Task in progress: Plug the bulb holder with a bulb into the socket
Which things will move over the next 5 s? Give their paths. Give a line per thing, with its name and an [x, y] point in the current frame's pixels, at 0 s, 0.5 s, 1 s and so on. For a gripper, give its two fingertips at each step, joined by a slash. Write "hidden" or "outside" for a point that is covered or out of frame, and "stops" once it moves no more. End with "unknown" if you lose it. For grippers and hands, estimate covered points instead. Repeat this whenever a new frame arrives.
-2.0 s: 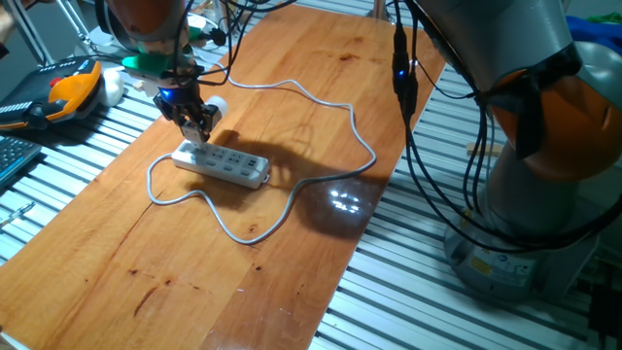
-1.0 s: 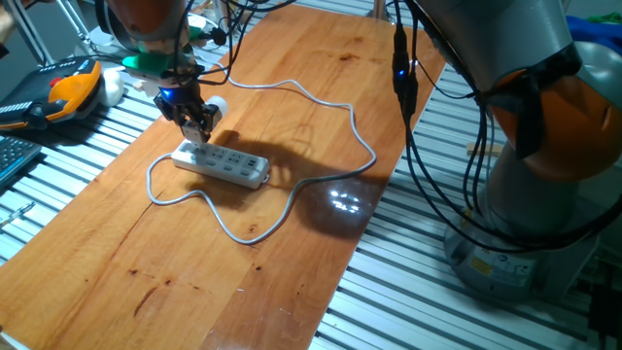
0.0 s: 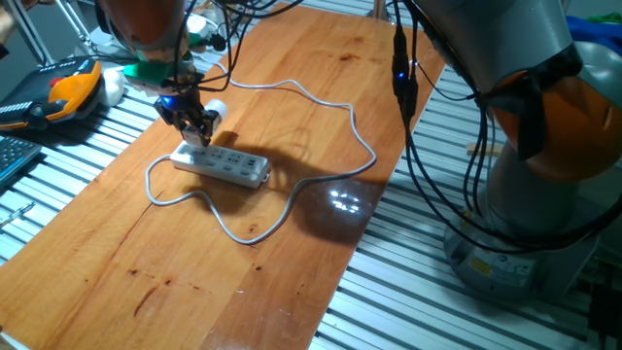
gripper: [188, 137]/[204, 141] [188, 138]/[204, 143] [189, 140]/[205, 145] [188, 140]/[205, 145] [186, 139]/[207, 146] [177, 131]/[212, 140] [172, 121]/[208, 129] [174, 115]/[211, 121] [187, 112]/[211, 115] [201, 108]/[211, 108] [209, 102]/[209, 102]

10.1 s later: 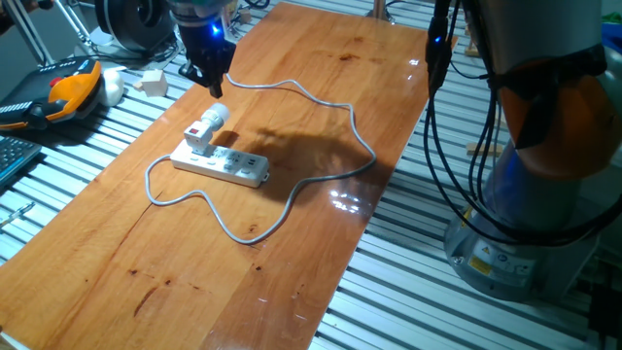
gripper: [216, 94]/[216, 94] [216, 95]/[216, 95] [216, 98]/[216, 98] [217, 98]/[217, 98] [217, 101]/[217, 101] [218, 101]/[218, 101] [220, 103]/[220, 103] [219, 109]/[219, 109] [220, 106]/[220, 106] stops

